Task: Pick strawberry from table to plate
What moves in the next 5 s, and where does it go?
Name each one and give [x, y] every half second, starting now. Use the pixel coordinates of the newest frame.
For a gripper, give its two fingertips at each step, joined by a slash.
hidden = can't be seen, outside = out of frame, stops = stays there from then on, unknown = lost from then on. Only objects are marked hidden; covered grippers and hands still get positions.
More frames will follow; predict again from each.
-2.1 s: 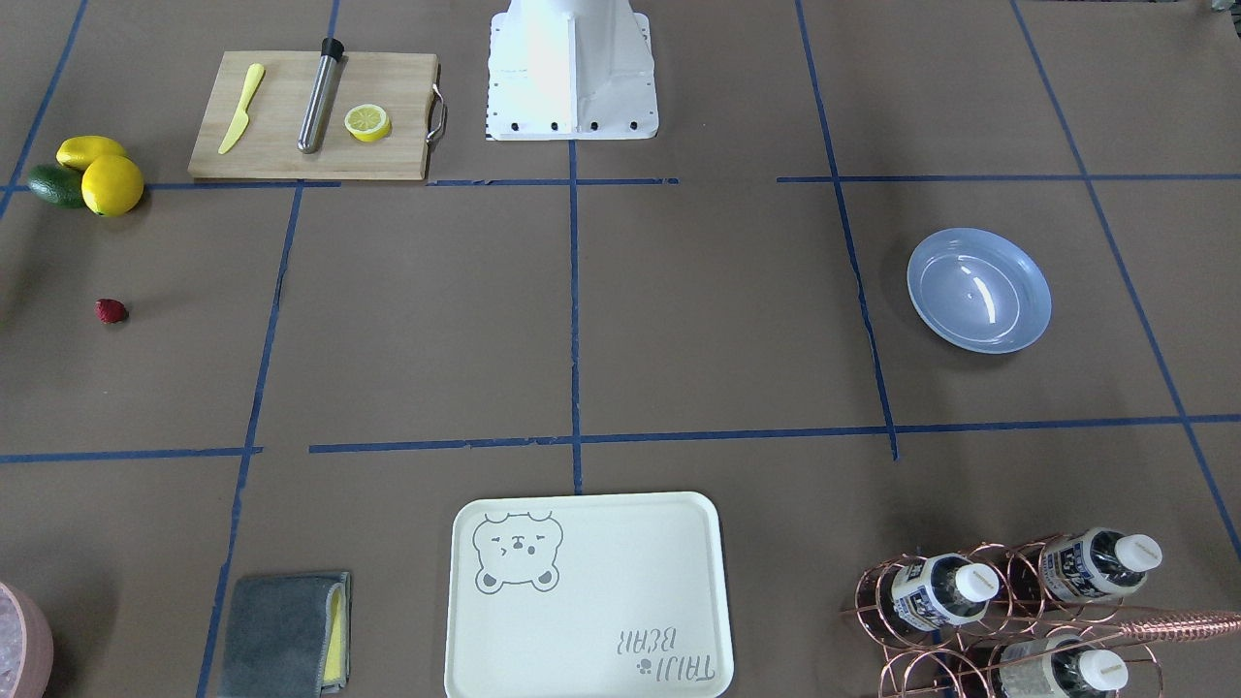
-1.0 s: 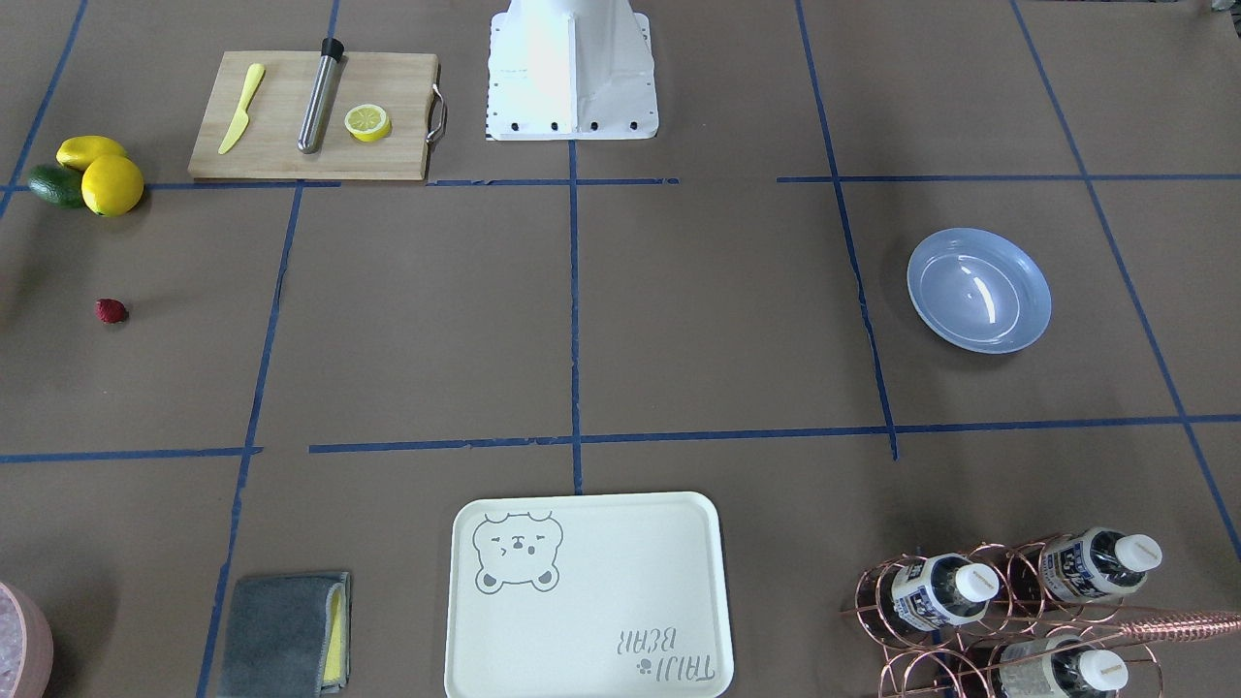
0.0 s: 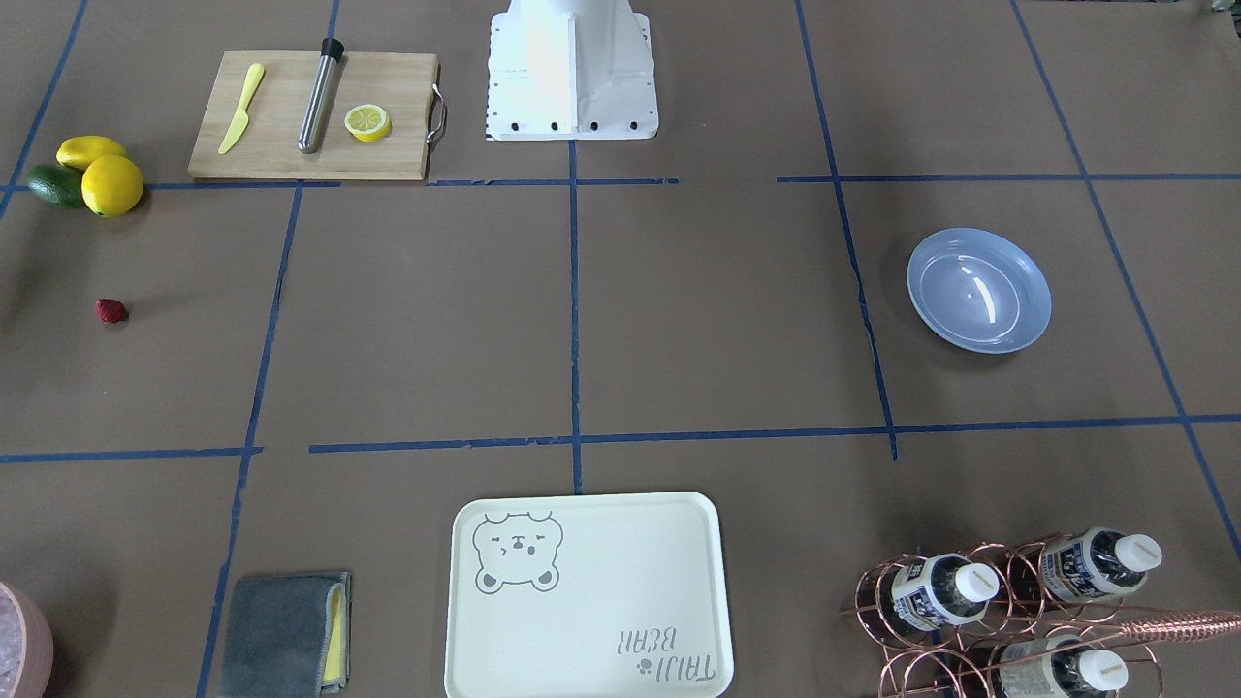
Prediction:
blue plate: [979, 291] [979, 291] [979, 291] [979, 291] [979, 291] [979, 291] [978, 290] [977, 290] [976, 289] [941, 281] [899, 270]
robot's left gripper: outside outside outside/[1196, 230] [1143, 290]/[1085, 265] [1101, 327]/[1039, 310] [1071, 330]/[1014, 311] [1061, 328]/[1011, 311] [1054, 323]/[1008, 308] [1045, 320]/[1014, 309] [1026, 314]/[1019, 311] [980, 288]/[977, 286]

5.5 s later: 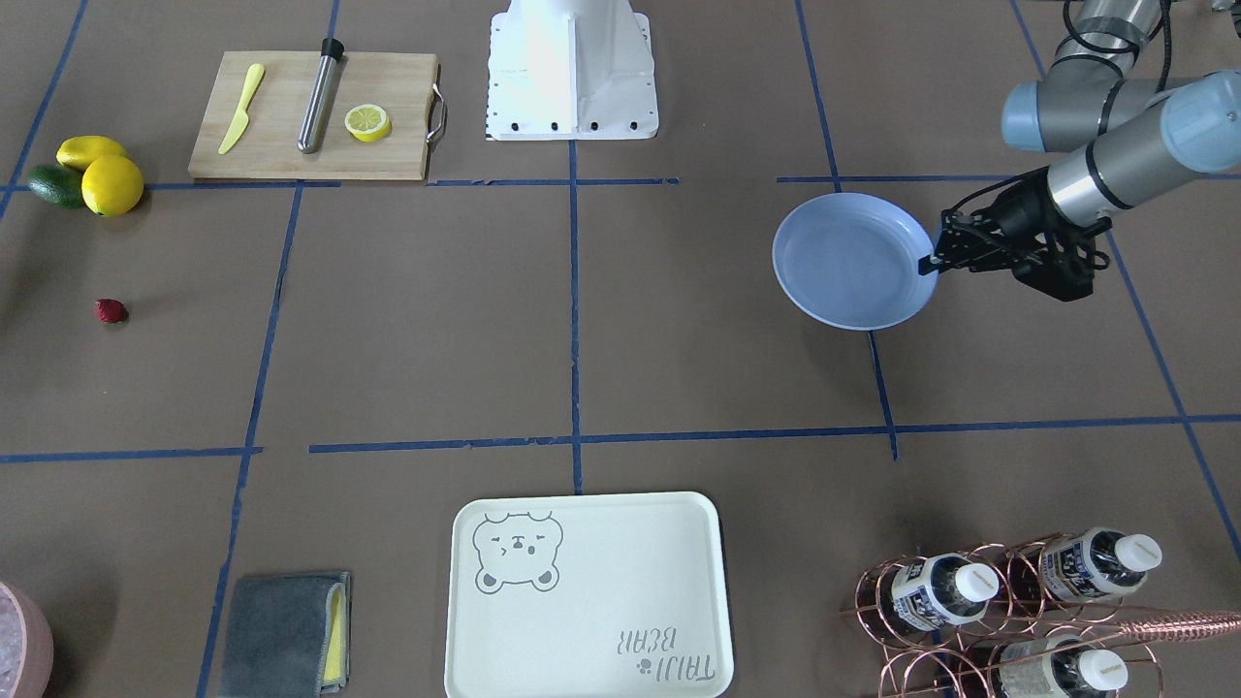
blue plate: [855, 260] [708, 262] [564, 264] [567, 270] stops
robot's left gripper: [885, 267]/[882, 265] [686, 246]/[683, 245] [629, 264]/[626, 263] [631, 273]/[627, 273] [634, 275]/[631, 274] [640, 276]/[625, 273] [666, 267]/[617, 256] stops
robot's right gripper: outside outside outside outside outside outside outside [48, 267]/outside [94, 288]/[24, 299] [120, 296]/[51, 305] [131, 303]/[62, 311]

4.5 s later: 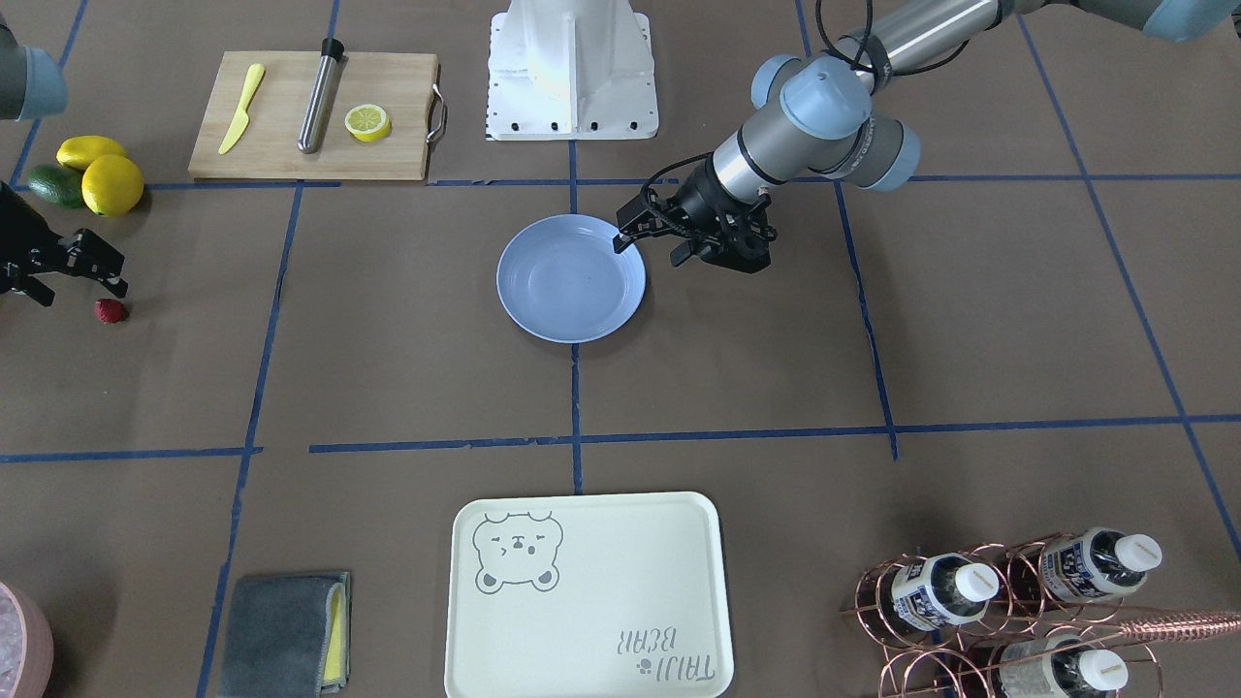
red strawberry: [111, 310] [111, 310] [111, 310] [111, 310] [120, 305] [160, 300] [319, 296] [401, 289] [484, 281] [566, 274] [569, 276]
robot's left gripper: [668, 262]/[615, 249] [667, 262]/[614, 248] [668, 263]/[615, 250] [668, 263]/[615, 250] [668, 260]/[615, 246] [667, 255]/[614, 242] [673, 254]/[620, 242] [700, 259]/[648, 246] [802, 249]/[751, 233] [826, 246]/[774, 230] [826, 246]/[774, 230]
robot's right gripper: [121, 297]/[52, 305] [131, 304]/[62, 311] [142, 313]/[76, 320] [137, 318]/[90, 323] [137, 317]/[112, 320] [196, 305]/[172, 310] [360, 303]/[337, 305] [521, 281]/[498, 279] [585, 283]/[563, 279] stops

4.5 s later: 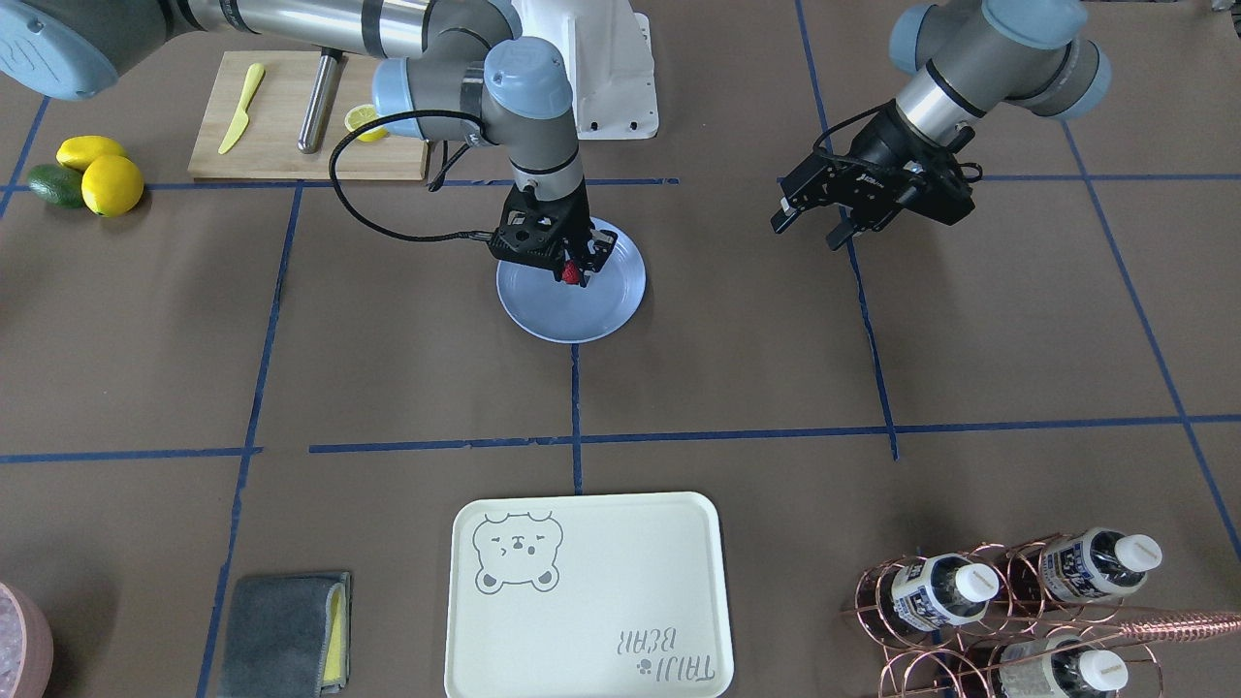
robot's left gripper: [826, 246]/[774, 230] [826, 246]/[774, 230] [826, 246]/[774, 230] [826, 247]/[775, 231] [826, 248]/[775, 232] [826, 248]/[774, 232] [826, 248]/[774, 233] [826, 248]/[774, 232] [827, 248]/[775, 232] [842, 248]/[789, 231] [925, 258]/[867, 235]
robot's right gripper: [585, 284]/[564, 279] [585, 286]/[563, 281] [583, 290]/[562, 285] [582, 292]/[560, 287] [584, 294]/[563, 289] [585, 294]/[564, 289] [584, 294]/[563, 289] [584, 295]/[561, 289] [602, 295]/[542, 280] [569, 288]/[506, 273] [407, 262]/[338, 257]

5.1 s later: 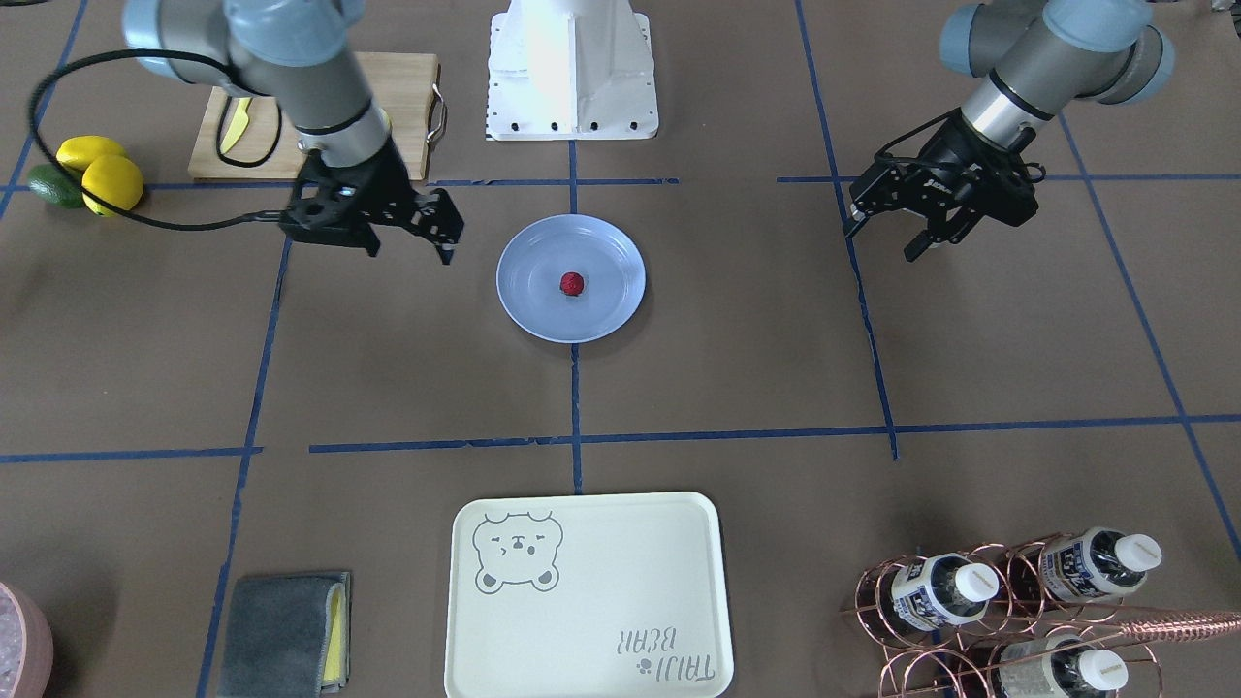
robot's left gripper: [947, 259]/[888, 235] [1131, 284]/[1060, 255] outside outside outside outside outside outside outside outside outside
robot's right gripper: [369, 262]/[298, 259] [135, 264]/[51, 269] outside outside outside outside outside stops

